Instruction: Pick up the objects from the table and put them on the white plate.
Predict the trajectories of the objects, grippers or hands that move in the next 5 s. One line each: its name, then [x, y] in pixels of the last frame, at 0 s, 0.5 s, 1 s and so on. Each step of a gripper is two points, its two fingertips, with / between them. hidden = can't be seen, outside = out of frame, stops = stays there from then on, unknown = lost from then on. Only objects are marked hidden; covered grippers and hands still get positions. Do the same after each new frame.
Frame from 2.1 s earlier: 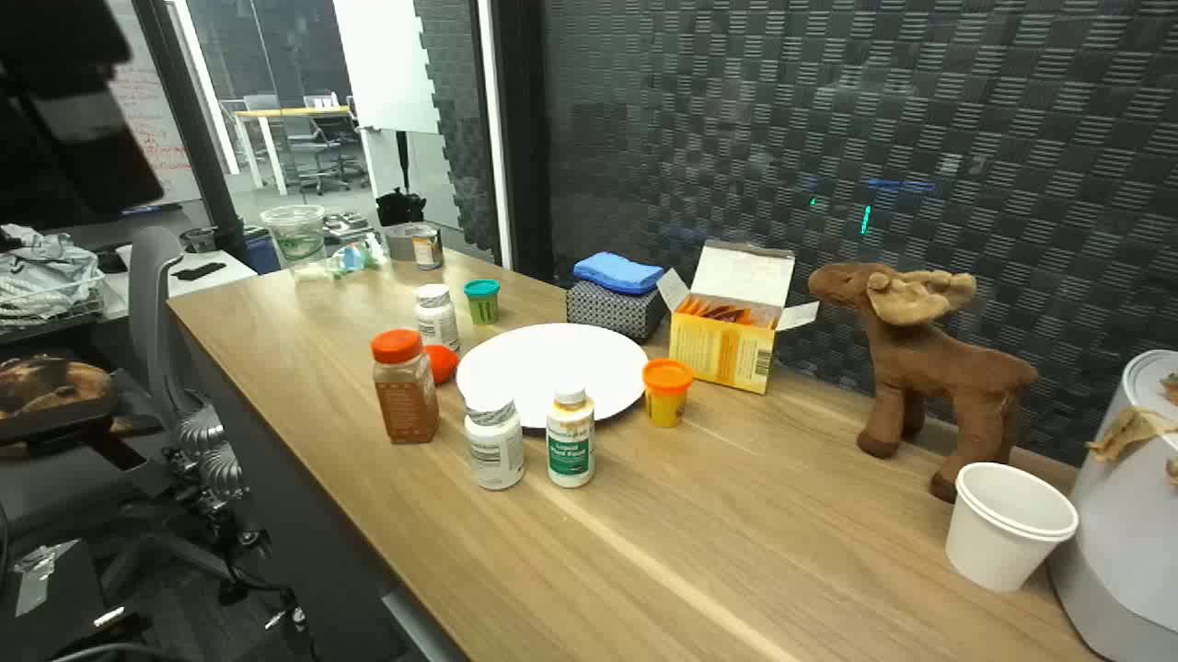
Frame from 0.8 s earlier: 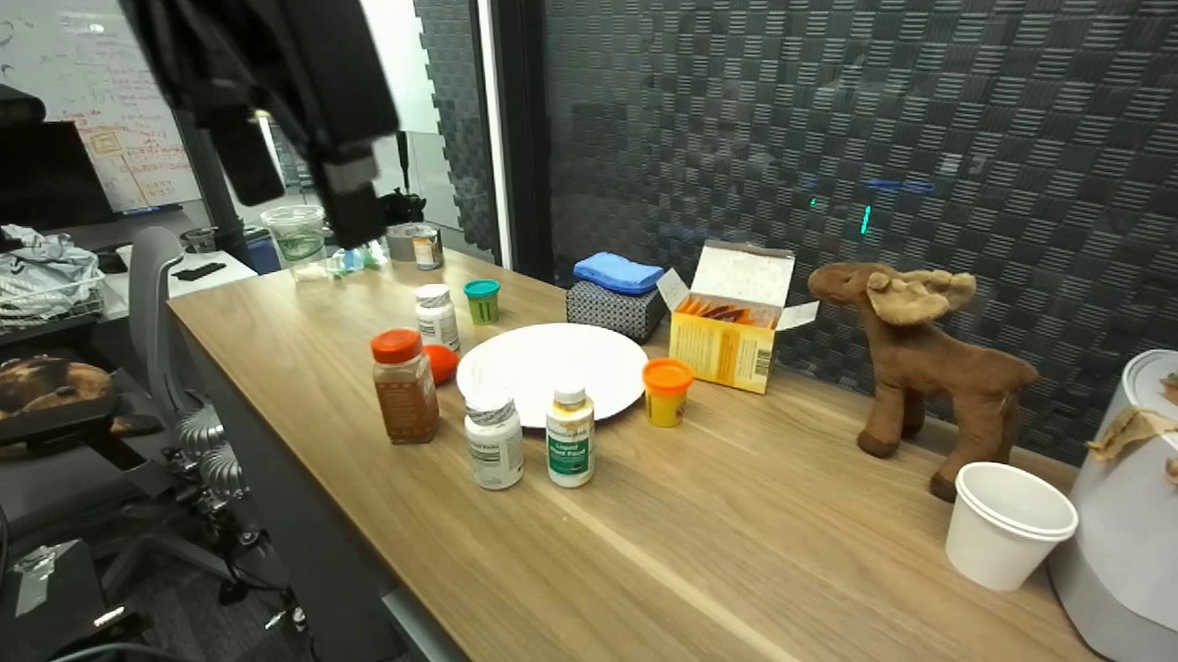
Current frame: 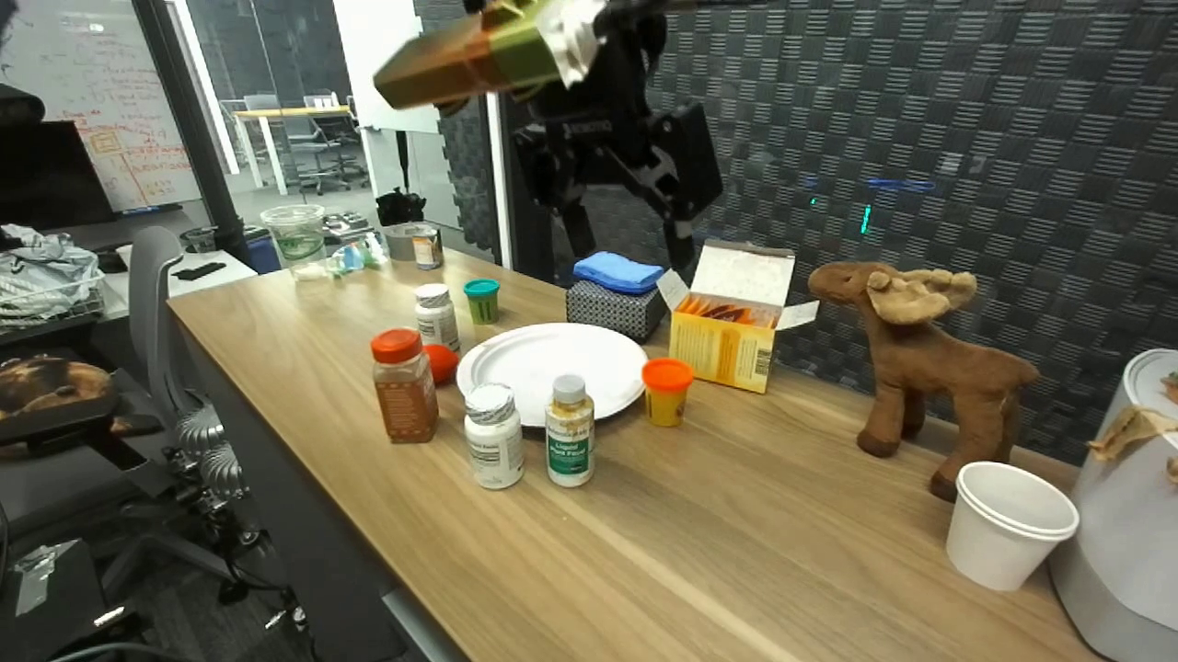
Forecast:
yellow tub with orange lid: [666, 393] [666, 393] [666, 393] [666, 393] [666, 393] [665, 390] [666, 370] [639, 326] [579, 328] [584, 337] [589, 340]
gripper: [683, 266]/[591, 258] [681, 340]/[600, 321] [685, 374]/[608, 350] [689, 385]/[611, 361] [697, 397]/[619, 372] [685, 395]/[628, 375] [695, 370]/[650, 357] [661, 319]/[618, 310] [587, 329]/[549, 321] [605, 331]/[567, 326] [610, 340]/[564, 334]

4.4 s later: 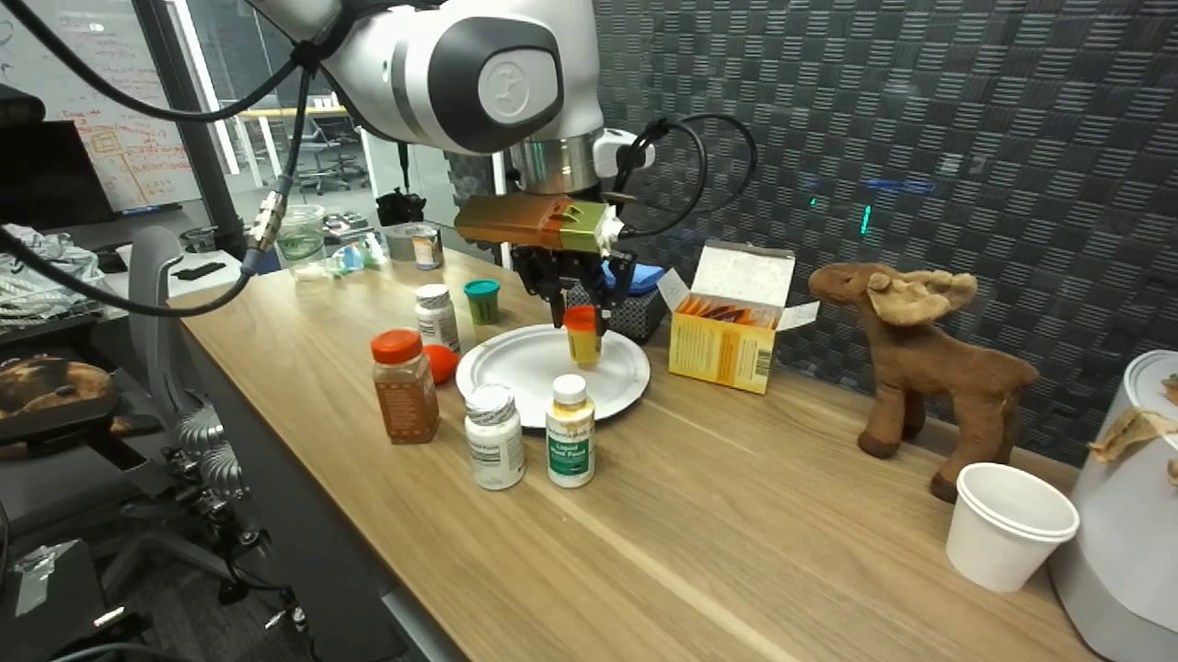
white bottle with green label: [571, 434] [571, 434] [571, 434] [571, 434] [571, 434] [570, 433] [568, 432] [567, 430] [573, 412] [580, 392] [577, 359]
gripper: [600, 332]/[562, 326] [608, 339]/[568, 334] [623, 306]/[554, 294] [629, 305]/[559, 278] [595, 386]/[535, 345] [573, 404]/[518, 360] [581, 405]/[531, 363] [565, 400]/[546, 381] [564, 400]/[547, 384] [574, 372]/[556, 358] [572, 291]/[552, 285]

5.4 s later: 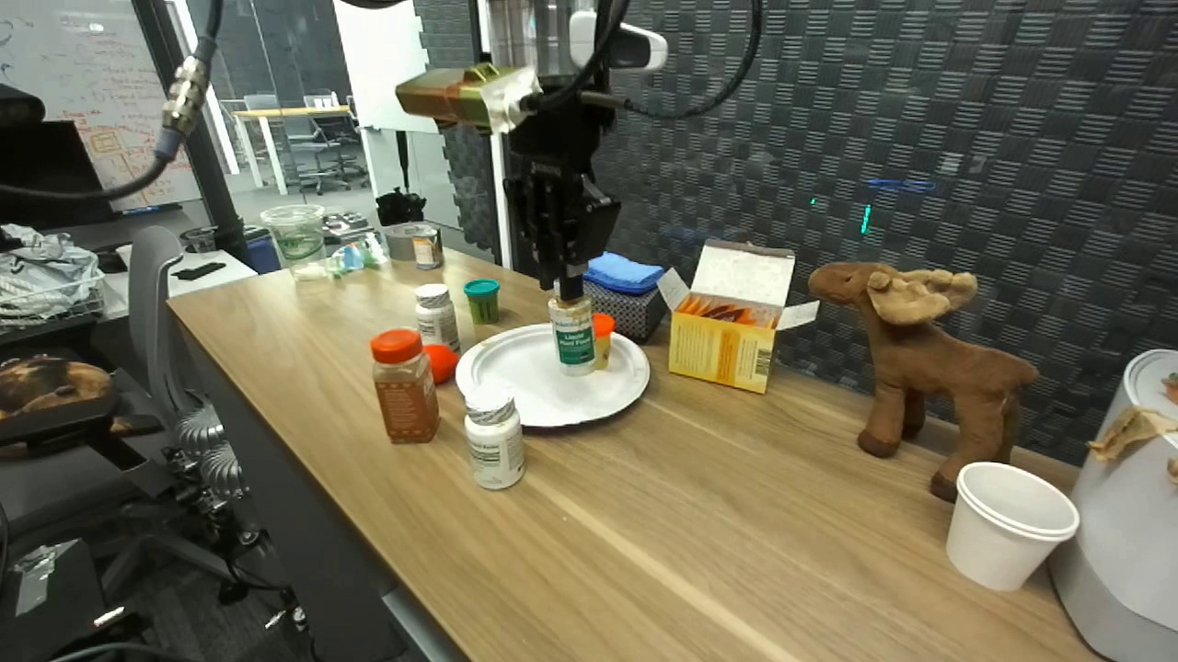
white bottle with green label: [572, 329] [589, 340] [604, 349] stops
white pill bottle: [493, 438] [493, 438] [493, 438] [493, 438] [493, 438] [493, 438] [493, 438] [494, 438] [495, 439] [503, 432] [526, 408]
gripper: [573, 300]/[554, 291] [598, 318]/[581, 306] [609, 324]/[584, 308] [619, 281]/[562, 251] [585, 277]/[531, 242] [532, 333]/[487, 291] [521, 390]/[480, 339] [510, 430]/[471, 375] [504, 444]/[467, 390] [507, 433]/[487, 407] [531, 397]/[509, 375]

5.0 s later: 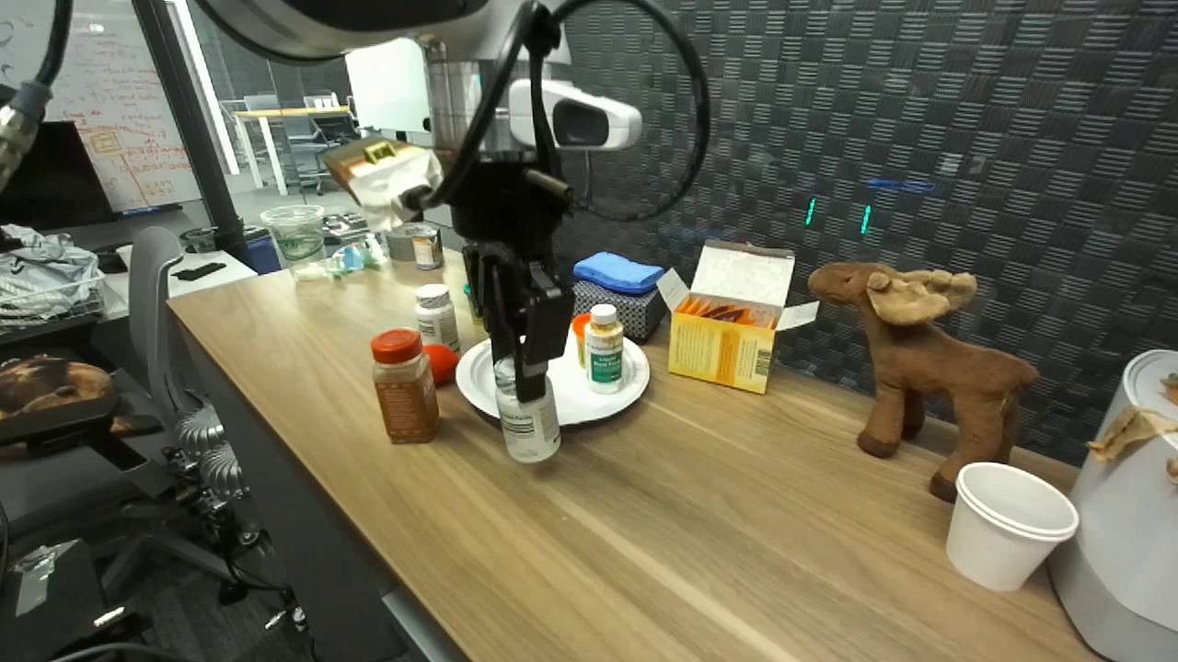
white pill bottle: [526, 408] [544, 350] [554, 360] [560, 364] [565, 367] stops
gripper: [531, 397]/[509, 375] [549, 334]/[524, 318] [561, 346]/[535, 332] [573, 352]/[545, 340] [576, 359]/[548, 347] [577, 360]/[551, 346] [580, 360]/[552, 347] [593, 342]/[538, 320] [557, 297]/[502, 273] [474, 314]/[420, 285] [450, 337]/[391, 312]

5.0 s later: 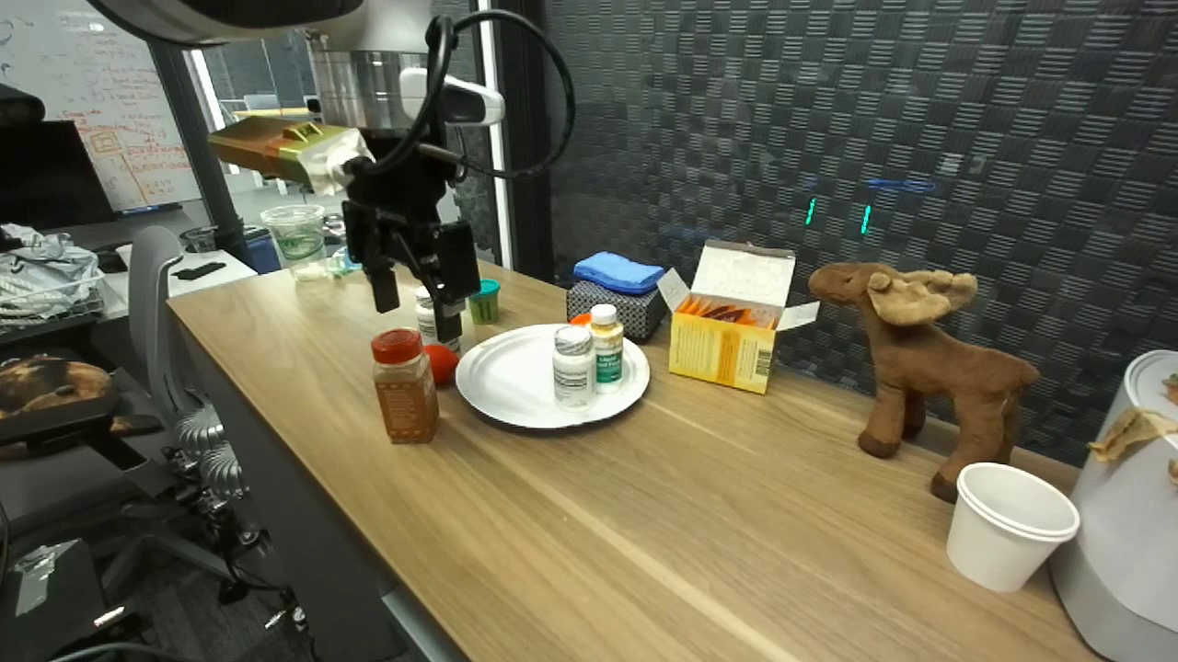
spice jar with red lid: [405, 388] [405, 388] [405, 388] [406, 386] [410, 381] [422, 355] [454, 318] [517, 314] [543, 309] [538, 311] [544, 321]
gripper: [450, 337]/[391, 312] [426, 356]/[362, 331] [426, 356]/[354, 334] [437, 354]/[366, 335] [428, 357]/[390, 347] [436, 323]/[397, 317] [474, 282]/[436, 277] [537, 292]/[502, 287] [571, 283]/[538, 276] [556, 288]/[524, 278] [558, 303]/[526, 293]

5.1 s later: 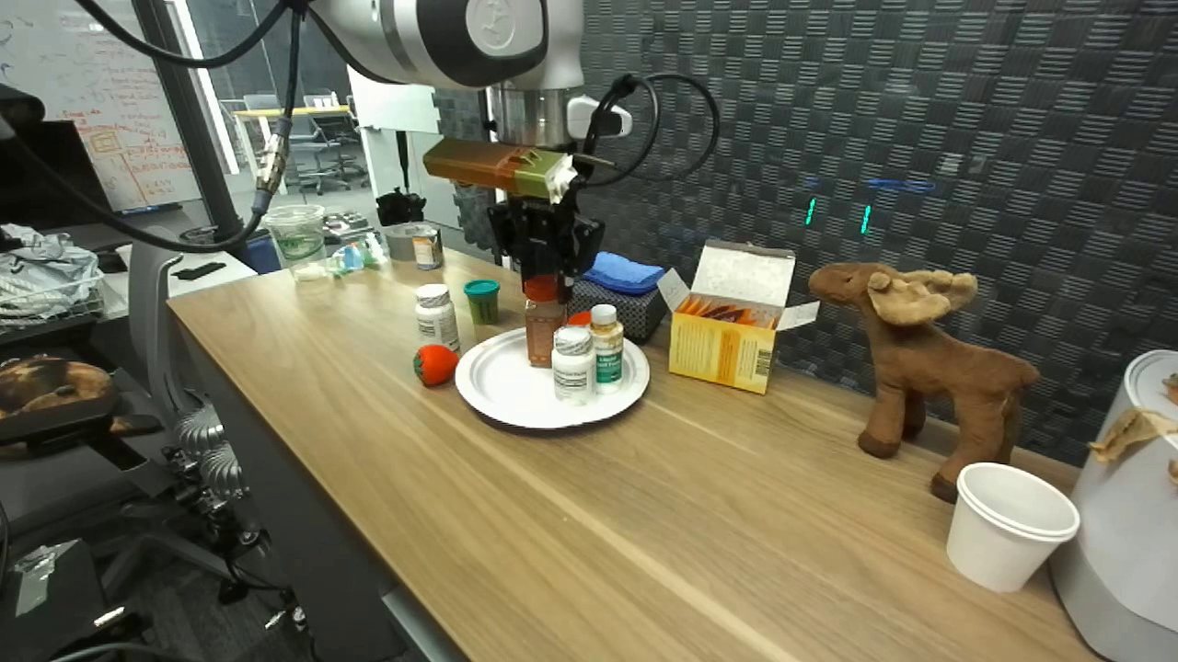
green tub with teal lid: [482, 302] [482, 302] [482, 302] [482, 302] [482, 302] [482, 302] [482, 302] [482, 302] [484, 279] [486, 251] [488, 222]
gripper: [564, 302]/[532, 293] [577, 271]/[513, 262] [535, 206]/[468, 199] [531, 215]/[464, 207] [533, 234]/[473, 232] [517, 272]/[462, 270] [515, 278]/[460, 276] [522, 295]/[466, 292] [512, 300]/[481, 299] [513, 284]/[483, 283] [512, 217]/[484, 221]

